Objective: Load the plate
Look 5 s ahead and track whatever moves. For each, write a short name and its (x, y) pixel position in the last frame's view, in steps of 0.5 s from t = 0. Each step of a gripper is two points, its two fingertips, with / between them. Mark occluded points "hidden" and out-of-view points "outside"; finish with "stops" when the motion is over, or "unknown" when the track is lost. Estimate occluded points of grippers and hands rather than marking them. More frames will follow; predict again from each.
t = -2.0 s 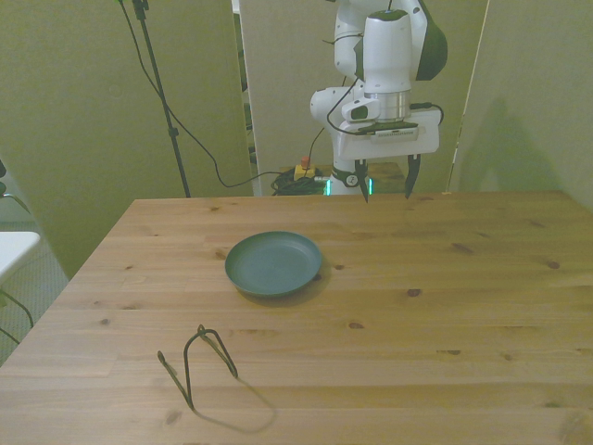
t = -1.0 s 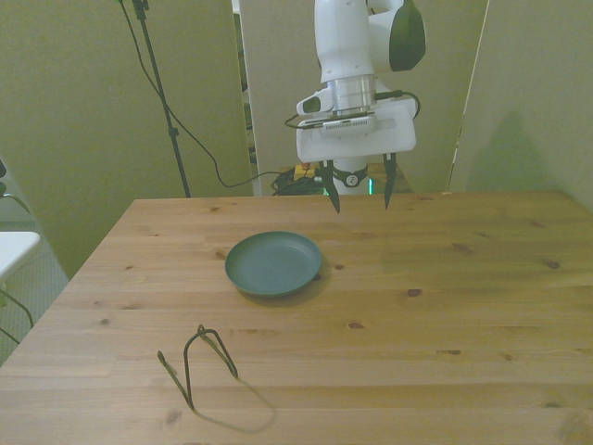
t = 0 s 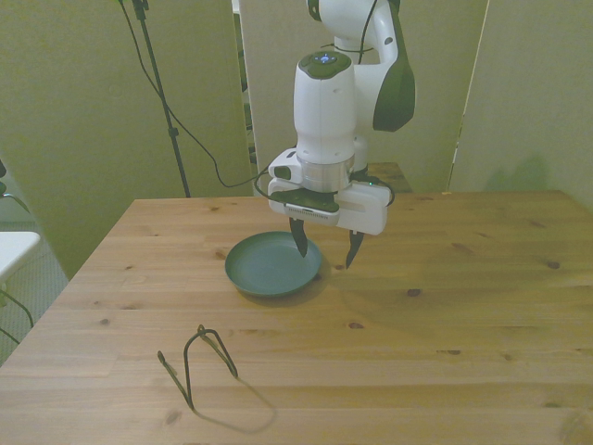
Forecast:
green plate: (273, 264) (273, 264) (273, 264) (273, 264) (274, 267) (287, 268) (290, 259) (257, 240) (223, 222) (174, 230) (156, 253)
robot gripper: (304, 258)/(347, 269) (302, 262)/(343, 274) (307, 268)/(335, 277) (309, 276)/(319, 279) (313, 276)/(318, 277) (327, 263)/(332, 264) (332, 236)/(337, 237) (301, 211)/(305, 212) (269, 187)/(274, 188) (229, 193)/(233, 194) (220, 218)/(224, 219)

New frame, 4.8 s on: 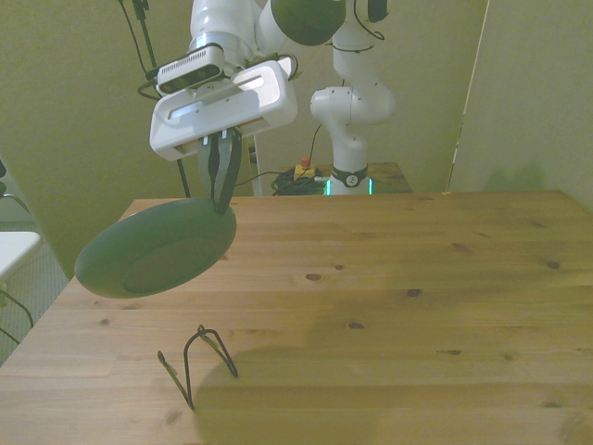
green plate: (156, 248) (158, 261) (144, 269) (135, 278) (140, 290) (154, 312) (158, 321) (158, 326) (164, 334) (170, 341) (172, 345)
robot gripper: (218, 212)/(222, 213) (222, 227)/(227, 228) (208, 233)/(213, 234) (199, 240)/(204, 241) (208, 251)/(212, 252) (222, 270)/(227, 272) (222, 278)/(227, 280) (218, 282)/(222, 284) (225, 286)/(230, 288) (233, 291)/(239, 293) (235, 292)/(241, 294)

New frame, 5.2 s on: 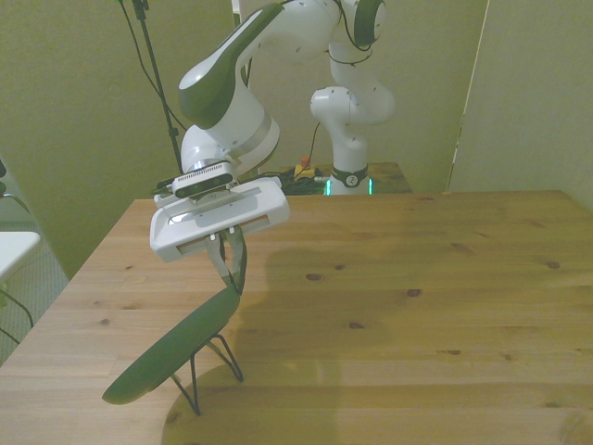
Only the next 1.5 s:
green plate: (171, 345) (171, 345) (184, 345) (190, 341)
robot gripper: (234, 292)/(240, 294) (234, 295)/(240, 297) (229, 297)/(248, 294) (221, 299)/(255, 291)

